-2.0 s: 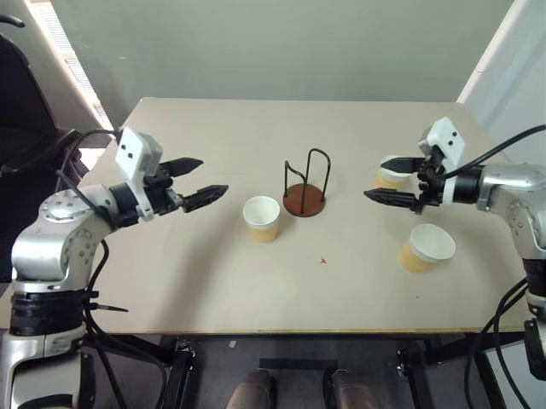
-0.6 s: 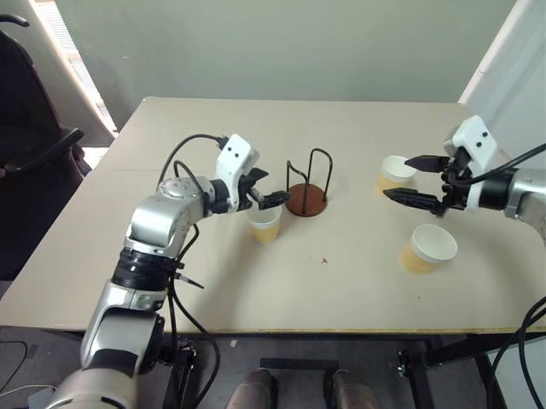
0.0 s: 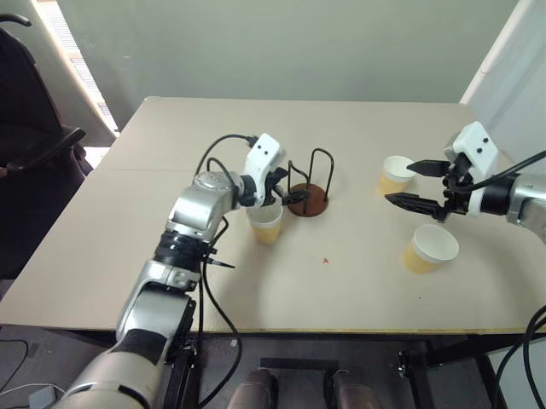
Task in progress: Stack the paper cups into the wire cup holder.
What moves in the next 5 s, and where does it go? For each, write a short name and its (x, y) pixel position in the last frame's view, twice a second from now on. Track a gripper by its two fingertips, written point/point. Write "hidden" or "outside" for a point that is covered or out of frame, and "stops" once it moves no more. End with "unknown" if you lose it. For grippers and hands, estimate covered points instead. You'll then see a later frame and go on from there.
wire cup holder with wooden base: (307, 186) (312, 185) (312, 185) (323, 189) (349, 225) (351, 245) (345, 245) stops
yellow and white paper cup: (396, 176) (396, 176) (396, 176) (402, 177) (402, 177) (402, 177) (402, 177) (394, 176) (394, 176) (394, 176) (394, 152)
left gripper: (288, 173)/(311, 194) (314, 171)/(333, 188) (316, 176)/(324, 183) (325, 182)/(329, 187) (349, 217)/(352, 225) (341, 236)/(341, 262) (314, 228)/(313, 268) (271, 189)/(280, 226) (263, 189)/(276, 223) (263, 189)/(276, 224) (268, 191)/(279, 228)
right gripper: (406, 167)/(385, 196) (408, 169)/(386, 197) (406, 169)/(384, 198) (419, 177)/(401, 209) (426, 202)/(413, 239) (425, 199)/(411, 238) (419, 178)/(404, 213) (412, 151)/(397, 184) (396, 164)/(387, 195) (389, 173)/(388, 186) (400, 156)/(396, 165)

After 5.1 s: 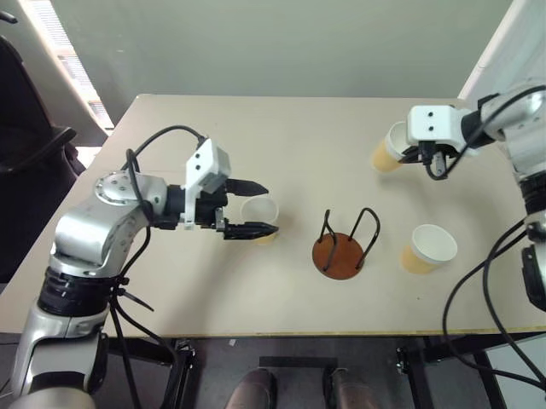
yellow and white paper cup: (394, 147) (371, 176) (355, 209) (344, 237) (344, 237) (344, 237) (344, 237) (347, 238) (347, 238) (350, 238) (352, 239)
yellow and white paper cup: (261, 219) (261, 219) (261, 219) (261, 219) (261, 219) (261, 219) (261, 217) (268, 203) (309, 181) (328, 196) (347, 211)
left gripper: (269, 191)/(279, 228) (274, 191)/(281, 230) (274, 189)/(281, 229) (266, 191)/(272, 230) (254, 210)/(257, 244) (258, 212)/(261, 242) (267, 218)/(269, 238) (271, 214)/(273, 222) (307, 189)/(311, 204) (329, 201)/(329, 217) (351, 213)/(346, 230)
right gripper: (402, 153)/(398, 161) (385, 184)/(381, 194) (367, 200)/(371, 220) (348, 187)/(363, 227) (345, 163)/(348, 203) (343, 164)/(346, 204) (341, 165)/(344, 207) (352, 166)/(355, 207) (386, 199)/(390, 233) (398, 205)/(399, 242) (410, 211)/(408, 250)

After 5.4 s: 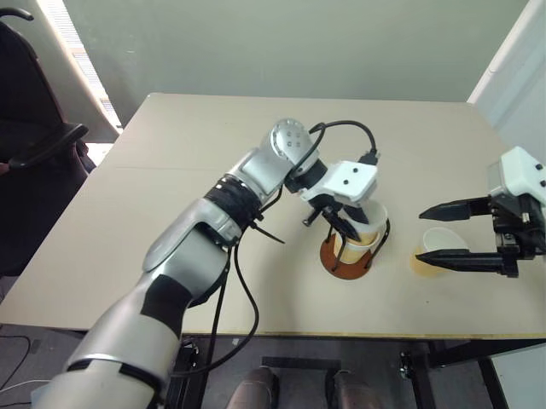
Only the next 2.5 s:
yellow and white paper cup: (363, 223) (358, 232) (358, 232) (358, 232) (352, 231) (352, 231)
yellow and white paper cup: (438, 251) (438, 251) (438, 251) (438, 250) (408, 176) (382, 197)
left gripper: (369, 223)/(360, 240) (380, 175)/(358, 219) (320, 153)/(311, 198) (299, 159)/(296, 203) (288, 178)/(282, 221) (290, 182)/(283, 225)
right gripper: (419, 216)/(415, 256) (428, 210)/(419, 246) (442, 235)/(433, 268) (436, 252)/(429, 262) (420, 184)/(406, 199) (391, 204)/(383, 218)

